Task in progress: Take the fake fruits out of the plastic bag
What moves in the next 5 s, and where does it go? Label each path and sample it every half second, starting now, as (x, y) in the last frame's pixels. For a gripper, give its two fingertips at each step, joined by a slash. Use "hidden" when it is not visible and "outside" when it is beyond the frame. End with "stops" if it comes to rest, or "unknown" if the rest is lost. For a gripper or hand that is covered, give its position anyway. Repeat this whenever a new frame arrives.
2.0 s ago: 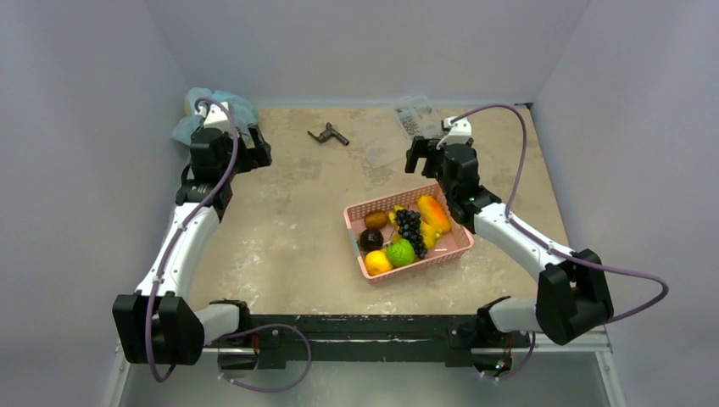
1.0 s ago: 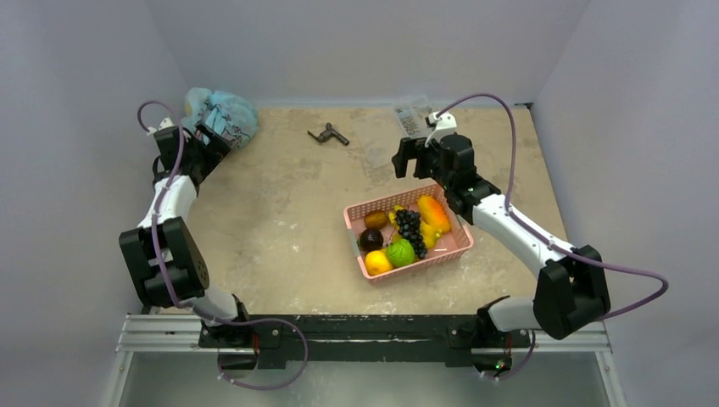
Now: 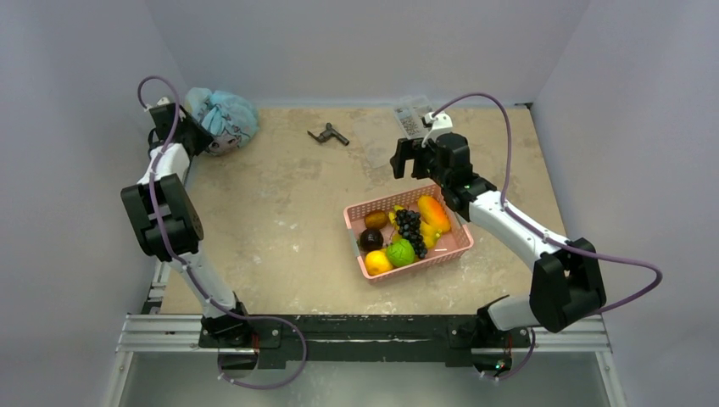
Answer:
light blue plastic bag: (218, 119) (228, 130) (260, 164) (284, 194) (283, 206) (279, 208) stops
robot's left gripper: (209, 142)/(213, 137) (236, 153)/(237, 152) (276, 205)/(277, 204) (295, 240)/(303, 237) (259, 208)/(283, 204) (268, 187)/(281, 185) (281, 191)/(282, 191) (283, 191)/(284, 191) (256, 190)/(257, 190) (237, 187)/(261, 182) (262, 152)/(289, 158)
robot's right gripper: (391, 160)/(422, 154) (391, 159)/(422, 153) (389, 161)/(420, 154) (359, 178)/(387, 168) (297, 203)/(325, 189) (296, 196)/(317, 190) (296, 197)/(319, 190) (295, 192)/(309, 189) (315, 200)/(316, 199) (317, 203)/(317, 203) (318, 206)/(318, 205)

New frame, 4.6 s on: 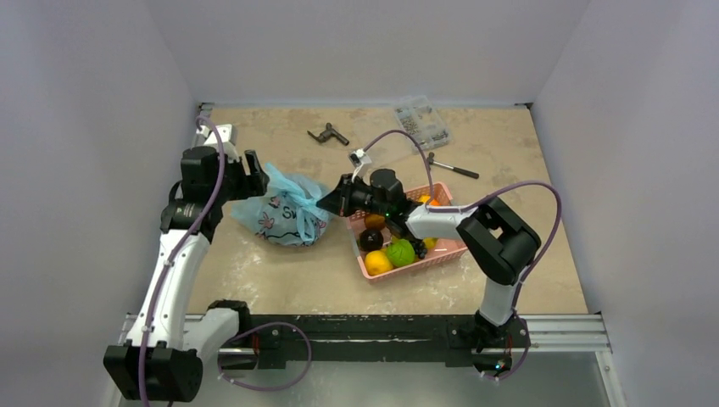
robot's left gripper: (241, 179)/(267, 177) (272, 170)/(298, 178) (283, 181)/(304, 190) (283, 187)/(294, 191) (265, 180)/(266, 181) (261, 178)/(262, 178) (261, 177)/(262, 178) (257, 175)/(258, 175) (237, 175)/(238, 175) (243, 172)/(244, 172) (242, 172)/(244, 172)
robot's right gripper: (317, 203)/(318, 203) (316, 208)/(317, 207) (309, 212)/(310, 212) (310, 209)/(311, 209) (320, 205)/(321, 204) (323, 203)/(333, 198) (290, 199)/(309, 185) (299, 203)/(303, 200) (317, 203)/(319, 202) (281, 193)/(305, 174) (288, 192)/(303, 181)

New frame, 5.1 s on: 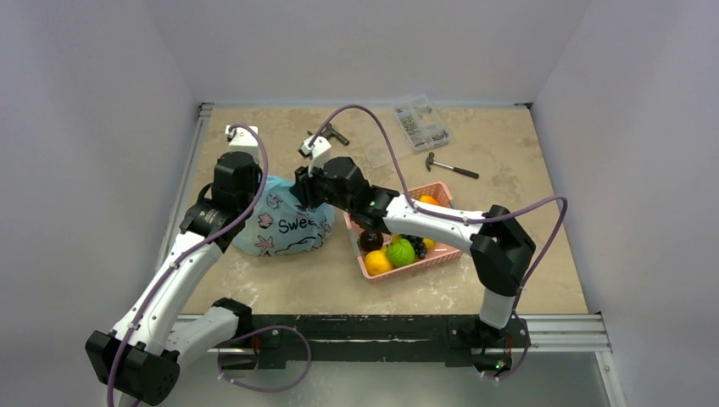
light blue plastic bag: (283, 218) (282, 218) (283, 219) (284, 221) (284, 218) (284, 216) (285, 219) (286, 225) (284, 230) stops
robot's left gripper: (241, 172)/(243, 172) (223, 173)/(224, 172) (233, 171)/(265, 173) (253, 176)/(274, 180) (228, 174)/(230, 174) (239, 172)/(240, 172) (243, 173)/(244, 173) (252, 189)/(285, 195) (282, 207)/(313, 220) (274, 226)/(287, 233) (249, 245)/(250, 245)
robot's right gripper: (292, 188)/(299, 184) (308, 192)/(309, 191) (306, 191)/(307, 190) (305, 191)/(306, 190) (313, 203)/(315, 203) (296, 193)/(315, 178) (293, 197)/(296, 195) (295, 199)/(296, 198) stops

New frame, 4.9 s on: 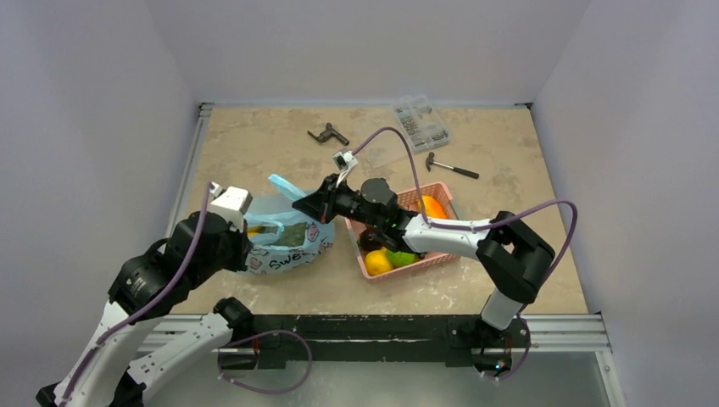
light blue plastic bag: (282, 232) (270, 226) (270, 227) (276, 237) (276, 237) (276, 237) (270, 232) (257, 218) (271, 228) stops
robot's left gripper: (251, 243)/(253, 244) (208, 251)/(209, 251) (173, 258)/(211, 260) (253, 215)/(290, 230) (261, 230)/(295, 251) (285, 231)/(315, 256) (249, 215)/(251, 215) (178, 192)/(180, 192) (235, 236)/(237, 236) (257, 243)/(259, 243) (265, 250)/(266, 250)
robot's right gripper: (293, 204)/(294, 203) (273, 176)/(274, 176) (262, 167)/(263, 166) (270, 179)/(287, 164) (272, 178)/(292, 159) (270, 178)/(288, 162) (277, 148)/(278, 147) (276, 107)/(277, 106) (291, 140)/(320, 135) (312, 152)/(346, 148) (291, 231)/(301, 229)

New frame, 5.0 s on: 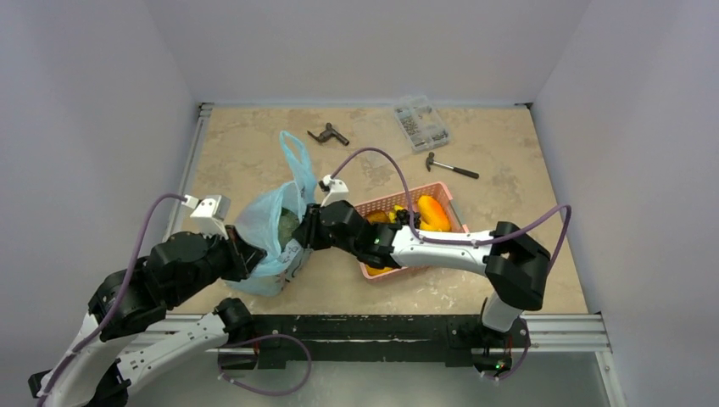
light blue plastic bag: (272, 227) (270, 227) (270, 227) (273, 219) (276, 209) (279, 203) stops
robot's left gripper: (266, 250)/(267, 251) (246, 208)/(283, 218) (243, 192)/(281, 195) (259, 208)/(261, 208) (228, 174)/(230, 174) (242, 181)/(244, 181) (242, 181)/(243, 181) (246, 181)/(247, 181) (249, 180)/(250, 180) (240, 179)/(241, 179) (242, 179)/(243, 178)
robot's right gripper: (294, 232)/(301, 231) (299, 227)/(301, 227) (301, 230)/(302, 229) (302, 227)/(303, 226) (308, 171)/(310, 170) (304, 177)/(335, 160) (275, 228)/(293, 190) (267, 232)/(279, 194) (261, 225)/(275, 188) (297, 236)/(314, 194) (262, 225)/(277, 181)

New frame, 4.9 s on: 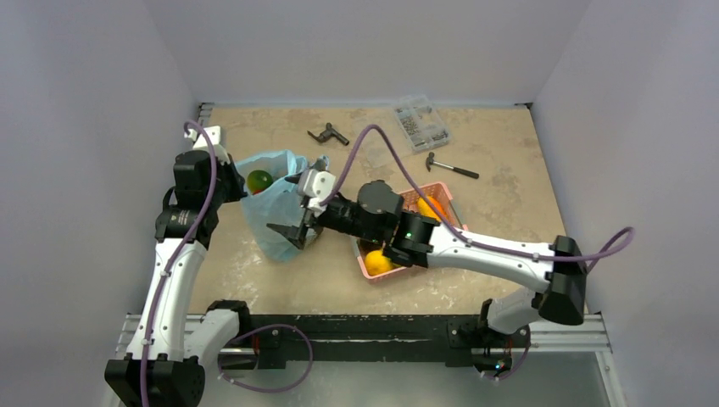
red fake fruit: hidden (263, 197) (263, 198) (263, 199) (261, 200) (261, 200) (261, 201) (259, 204) (256, 209) stops
robot's left gripper: (242, 179)/(243, 178) (244, 179)/(245, 179) (244, 182)/(245, 182) (240, 191)/(266, 186) (230, 229)/(260, 211) (239, 240)/(259, 219) (253, 223)/(254, 222) (242, 227)/(243, 227) (242, 225)/(243, 225) (242, 232)/(243, 232) (245, 233)/(246, 232)
robot's right gripper: (267, 224)/(284, 179) (257, 228)/(264, 198) (241, 246)/(246, 235) (264, 242)/(278, 224) (275, 250)/(284, 232) (270, 215)/(288, 192) (269, 189)/(298, 171) (299, 147)/(303, 144) (284, 133)/(303, 116) (302, 176)/(334, 142) (274, 263)/(273, 223)

